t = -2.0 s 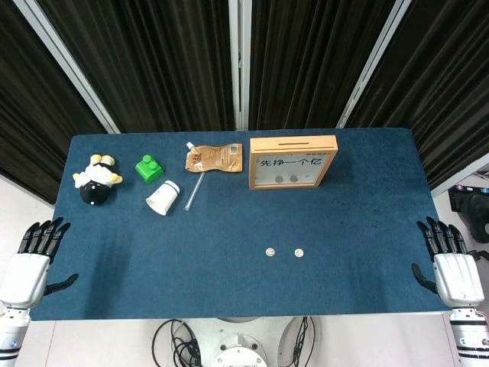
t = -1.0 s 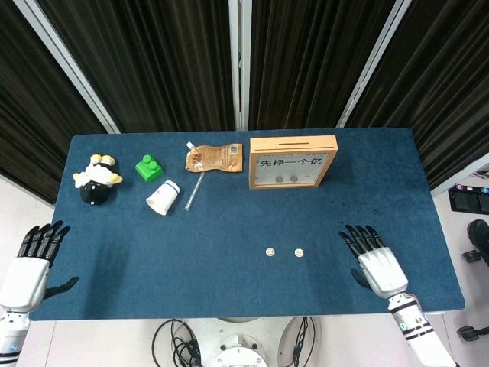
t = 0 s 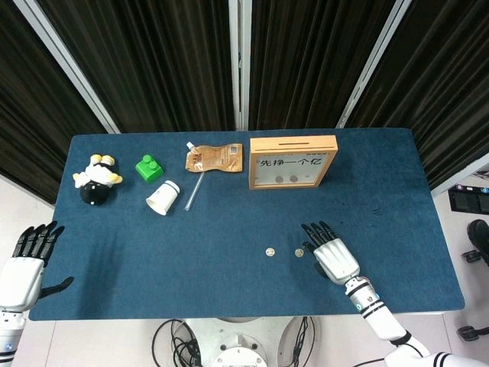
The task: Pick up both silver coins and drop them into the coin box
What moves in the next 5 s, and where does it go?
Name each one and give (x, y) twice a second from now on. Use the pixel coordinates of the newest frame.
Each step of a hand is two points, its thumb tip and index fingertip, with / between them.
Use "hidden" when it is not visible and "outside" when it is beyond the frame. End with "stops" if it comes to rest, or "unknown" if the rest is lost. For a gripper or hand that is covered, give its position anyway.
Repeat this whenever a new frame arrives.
silver coin: (299, 252) (299, 252) (299, 252) (299, 253) (302, 256) (302, 257) (302, 257) (302, 256) (305, 239) (315, 178) (305, 141)
right robot hand: (316, 264)/(304, 244) (309, 265)/(297, 247) (307, 263)/(296, 248) (307, 261)/(298, 251) (305, 260)/(300, 252) (304, 259)/(298, 250) (303, 258)/(298, 250) (303, 258)/(299, 251) (306, 242)/(304, 235) (318, 183)/(317, 174) (307, 144)/(307, 136)

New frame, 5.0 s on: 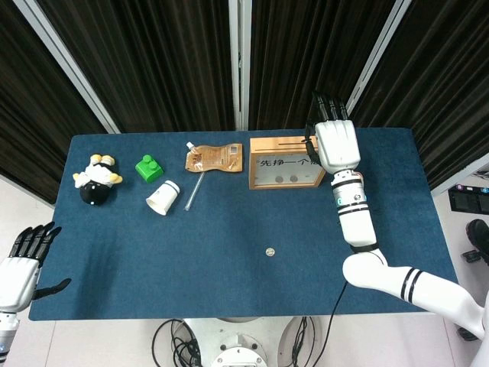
silver coin: (305, 141) (303, 139) (300, 144) (299, 144) (286, 180) hidden (286, 180) stops
left robot hand: (70, 279)/(60, 227) (69, 278)/(60, 226) (67, 277)/(56, 225) (65, 276)/(53, 224) (65, 276)/(53, 224) (63, 275)/(50, 224) (62, 277)/(48, 226) (61, 278)/(46, 226) stops
right robot hand: (307, 144)/(307, 136) (304, 142)/(304, 135) (301, 146)/(301, 139) (300, 147)/(300, 139) (300, 144)/(296, 109) (282, 168)/(267, 135) (296, 235)/(280, 217) (289, 257)/(275, 242) (282, 258)/(270, 246) (280, 258)/(268, 247) (278, 258)/(267, 248)

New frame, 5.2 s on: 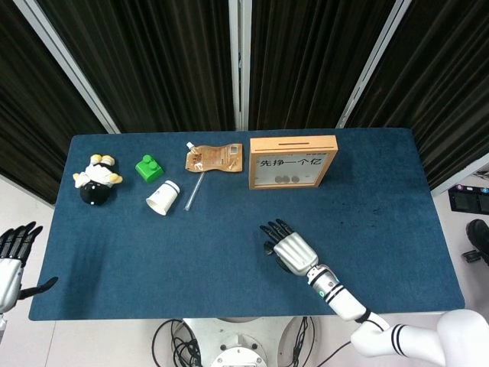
silver coin: (270, 252) (274, 255) (276, 255) (276, 254) (275, 243) (290, 189) (305, 139) (305, 143) (296, 145) stops
right robot hand: (277, 258)/(267, 249) (275, 256)/(270, 250) (277, 256)/(271, 250) (277, 256)/(273, 250) (276, 245)/(273, 238) (292, 192)/(290, 185) (308, 143)/(307, 135) (306, 146)/(305, 138) (298, 148)/(298, 141) stops

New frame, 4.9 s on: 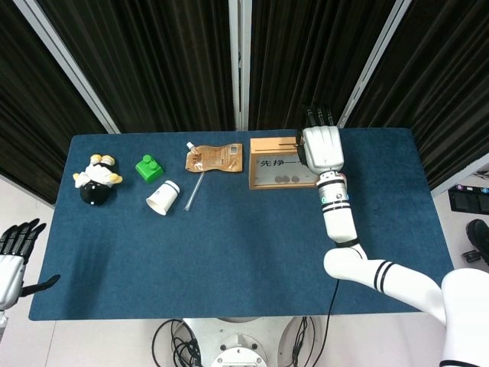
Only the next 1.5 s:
silver coin: (296, 145) (298, 144) (298, 144) (287, 169)
right robot hand: (299, 148)/(298, 141) (300, 147)/(300, 140) (300, 147)/(300, 140) (300, 145)/(300, 117)

